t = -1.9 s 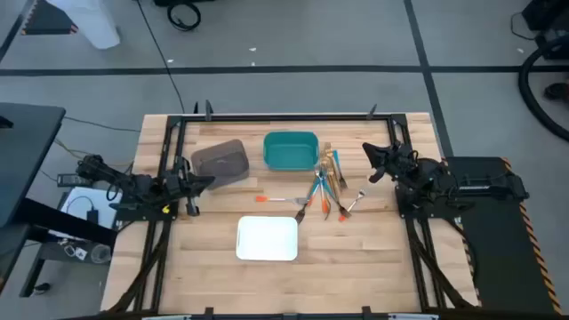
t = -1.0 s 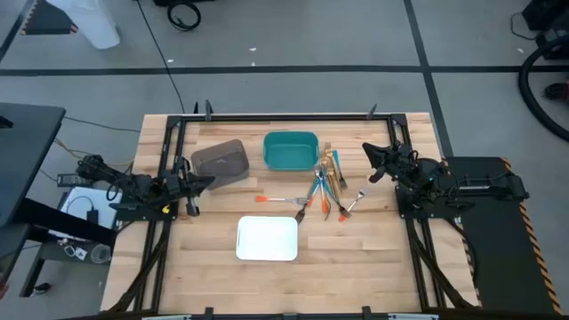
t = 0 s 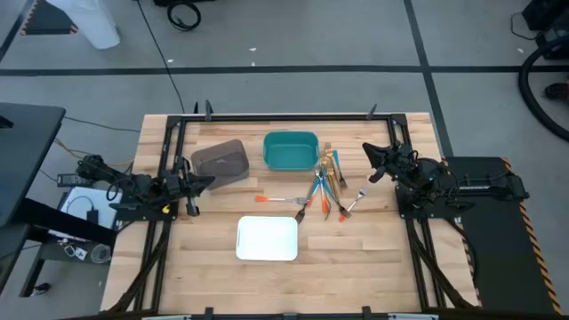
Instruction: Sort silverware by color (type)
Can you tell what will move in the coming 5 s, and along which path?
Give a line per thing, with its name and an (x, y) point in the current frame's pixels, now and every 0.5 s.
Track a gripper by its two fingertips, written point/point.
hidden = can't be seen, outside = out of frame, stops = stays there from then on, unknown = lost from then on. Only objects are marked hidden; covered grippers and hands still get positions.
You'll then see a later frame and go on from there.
robot's left gripper: (215, 178)/(216, 179) (215, 178)/(215, 178) (210, 173)/(210, 173) (209, 153)/(210, 153) (217, 151)/(218, 151) (223, 151)/(228, 157) stops
robot's right gripper: (362, 144)/(363, 143) (363, 143)/(363, 142) (363, 145)/(364, 144) (340, 148)/(340, 147) (323, 159)/(323, 158) (320, 172)/(322, 170) (322, 179)/(324, 178) (324, 180)/(326, 179) (323, 182)/(328, 179) (325, 183)/(327, 182) (325, 183)/(325, 183)

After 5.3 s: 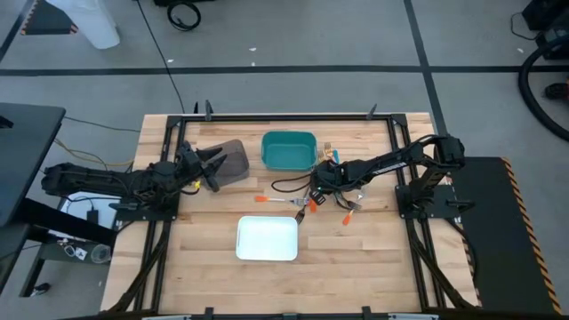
blue-handled fork: (331, 190) (331, 190) (331, 189) (330, 187) (324, 180) (315, 172) (306, 163) (297, 153) (292, 148) stops
robot's left gripper: (223, 149)/(228, 155) (228, 161)/(232, 168) (228, 162)/(232, 168) (229, 163)/(232, 170) (231, 169)/(234, 176) (231, 174)/(233, 181) stops
robot's right gripper: (324, 185)/(325, 184) (326, 187)/(326, 187) (322, 186)/(322, 186) (311, 187)/(311, 187) (297, 177)/(297, 176) (289, 165)/(289, 165) (282, 161)/(282, 161) (271, 151)/(272, 151) (268, 142)/(268, 142) (279, 140)/(279, 139) (283, 145)/(283, 145)

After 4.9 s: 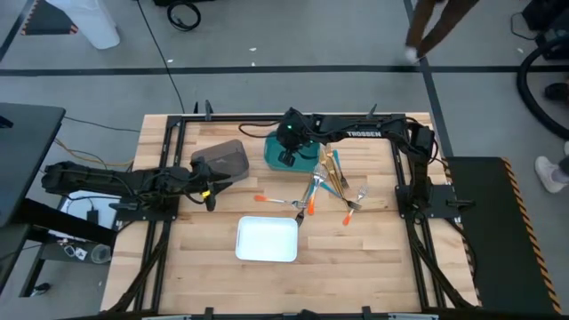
robot's right gripper: (282, 144)/(282, 144) (284, 147)/(285, 146) (283, 148)/(284, 145) (280, 160)/(281, 157) (280, 177)/(282, 172) (283, 182)/(286, 176) (296, 186)/(299, 180) (311, 192)/(314, 188) (324, 192)/(327, 189) (346, 195)/(347, 190) (350, 191)/(350, 187)

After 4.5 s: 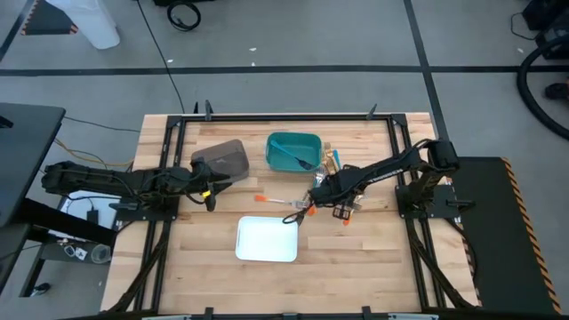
blue-handled fork: (340, 169) (340, 169) (340, 169) (341, 166) (337, 166) (333, 150) (321, 165) (309, 165) (300, 156) (296, 155) (295, 156)
robot's right gripper: (346, 195)/(347, 190) (350, 191)/(350, 187) (347, 188)/(348, 184) (347, 185)/(348, 184) (344, 177)/(344, 176) (341, 164)/(342, 164) (319, 163)/(319, 163) (310, 165)/(310, 165) (309, 164)/(309, 163) (310, 163)/(310, 161) (311, 159)/(311, 155)

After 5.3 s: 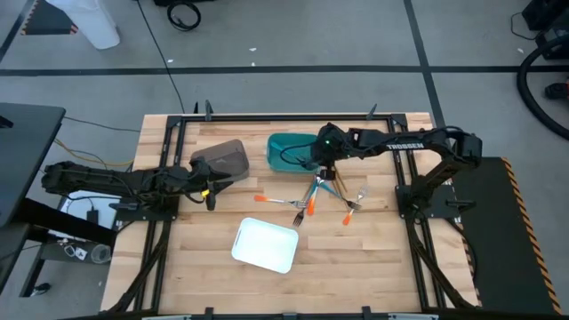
robot's left gripper: (231, 176)/(233, 182) (231, 176)/(233, 182) (232, 178)/(234, 184) (236, 174)/(239, 180) (239, 175)/(242, 181) (241, 173)/(243, 180) (243, 171)/(245, 178) (244, 170)/(246, 177) (244, 170)/(246, 177) stops
robot's right gripper: (314, 159)/(314, 155) (313, 157)/(314, 153) (316, 165)/(317, 161) (322, 177)/(323, 173) (323, 181)/(324, 177) (323, 185)/(325, 180) (340, 194)/(342, 189) (358, 195)/(358, 190) (362, 199)/(360, 195) (361, 204)/(357, 197) (360, 204)/(357, 202)

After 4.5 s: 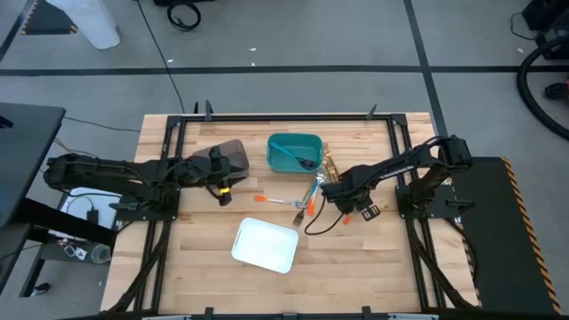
orange-handled fork: (355, 206) (352, 212) (349, 217) (346, 223) hidden hidden hidden (268, 167) (266, 166) stops
robot's left gripper: (243, 170)/(245, 178) (242, 174)/(244, 181) (242, 175)/(244, 182) (242, 175)/(244, 183) (251, 182)/(252, 190) (260, 176)/(262, 188) (263, 166)/(266, 177) (263, 154)/(268, 167) (264, 151)/(268, 165) (273, 153)/(275, 161) (274, 157)/(274, 158)
robot's right gripper: (361, 204)/(357, 197) (360, 204)/(357, 202) (355, 209)/(355, 208) (350, 226)/(350, 225) (335, 215)/(335, 214) (305, 192)/(305, 192) (280, 173)/(280, 173) (267, 163)/(268, 163) stops

